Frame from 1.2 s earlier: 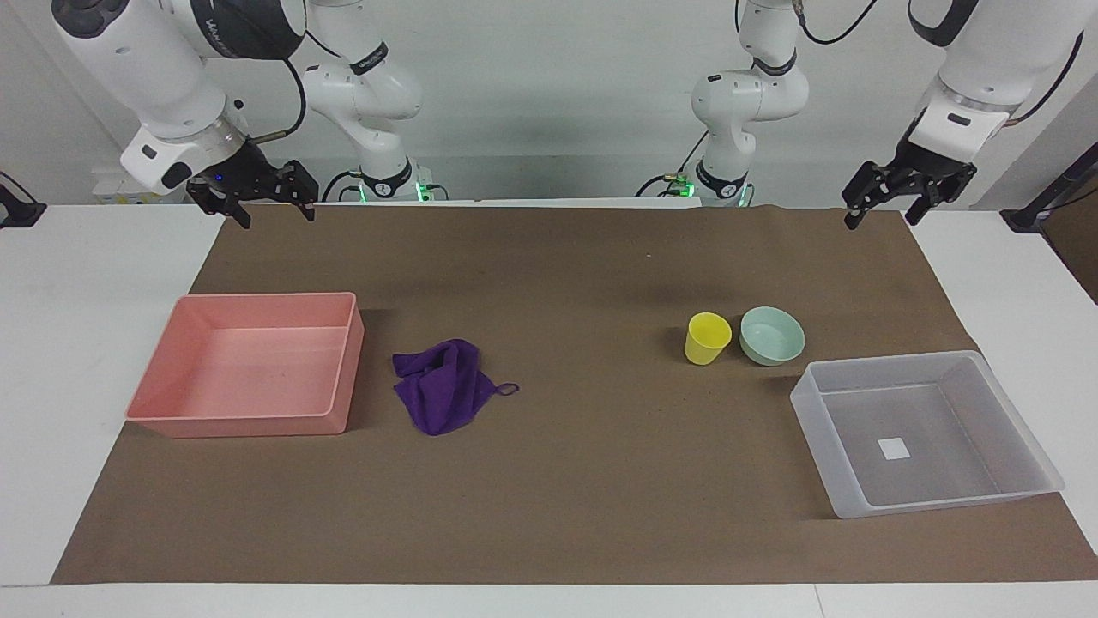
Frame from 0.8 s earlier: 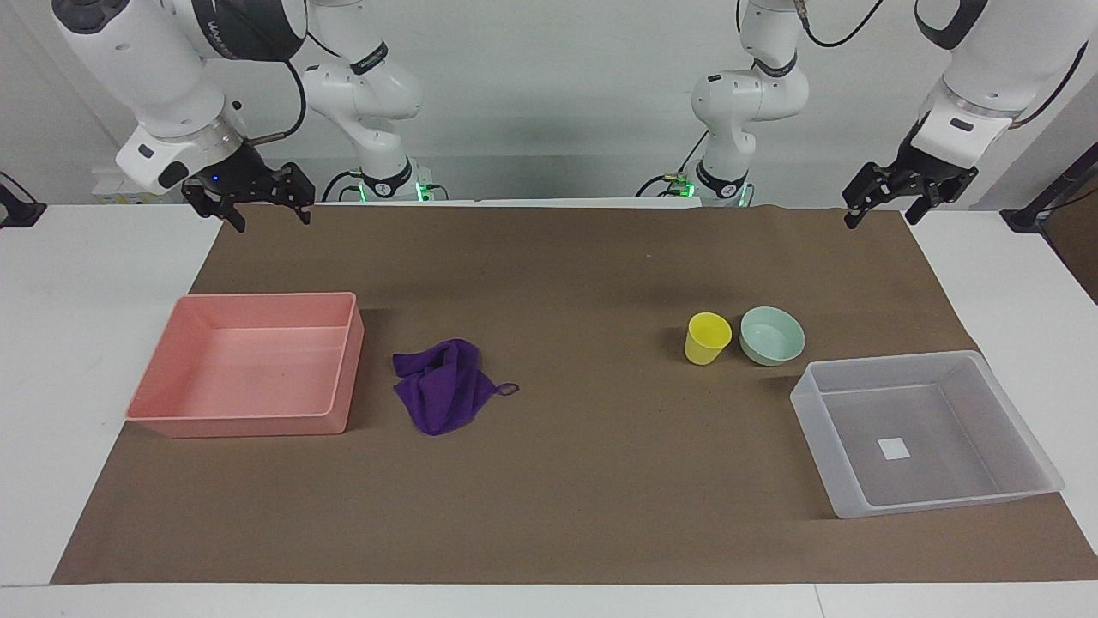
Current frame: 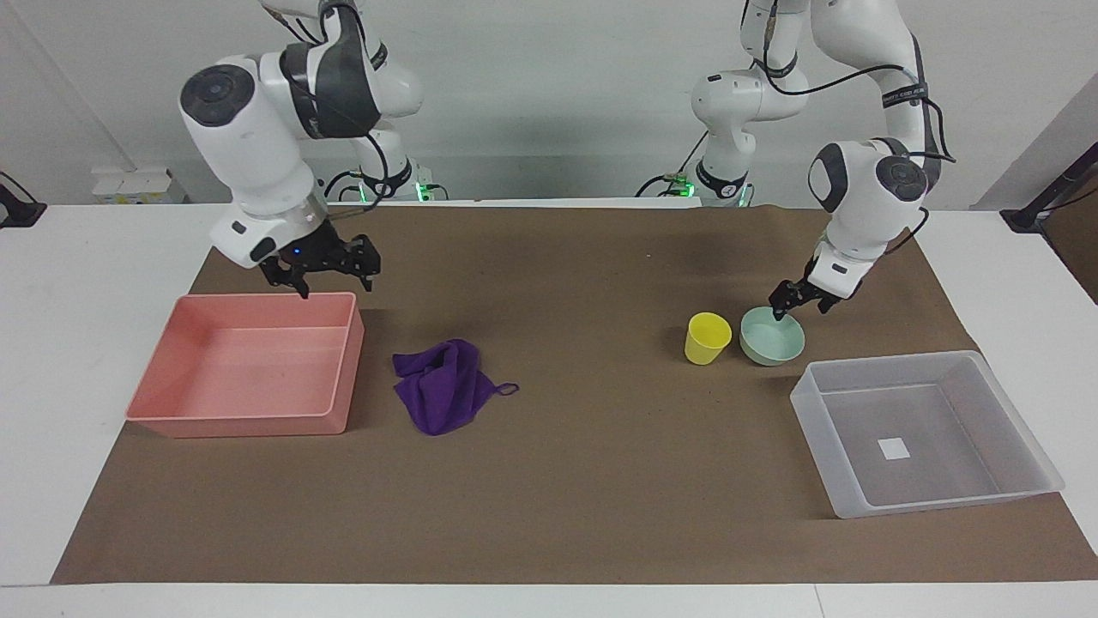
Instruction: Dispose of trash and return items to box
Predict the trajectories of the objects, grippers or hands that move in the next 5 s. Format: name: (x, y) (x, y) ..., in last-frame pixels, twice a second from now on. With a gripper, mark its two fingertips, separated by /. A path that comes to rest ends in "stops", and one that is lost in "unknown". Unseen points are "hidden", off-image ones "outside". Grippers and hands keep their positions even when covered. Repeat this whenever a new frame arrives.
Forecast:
purple cloth: (444, 385) (444, 385) (444, 388) (443, 387) (424, 360) (360, 315) (282, 303) (264, 326) (283, 356) (286, 364) (286, 364)
mint green bowl: (772, 335) (772, 335) (781, 327) (855, 332) (884, 433) (880, 450) stops
yellow cup: (707, 338) (707, 338) (707, 338) (707, 338) (707, 338) (707, 338) (707, 338) (707, 338) (718, 341) (855, 363) (915, 416)
robot's left gripper: (779, 318)/(820, 311) (777, 325)/(795, 321) (804, 320)/(806, 319) (882, 328)/(884, 327) (907, 424)/(908, 423) (903, 427)/(923, 418) (748, 339)/(793, 324) (712, 327)/(745, 314) (725, 331)/(727, 330) (883, 333)/(884, 332) (936, 418)/(937, 417)
robot's right gripper: (322, 303)/(379, 297) (407, 355)/(459, 352) (424, 376)/(466, 374) (442, 376)/(447, 376) (421, 343)/(424, 343) (358, 293)/(361, 293) (251, 274)/(254, 274) (253, 315)/(256, 315) (266, 334)/(275, 334) (248, 323)/(297, 321) (279, 293)/(334, 289)

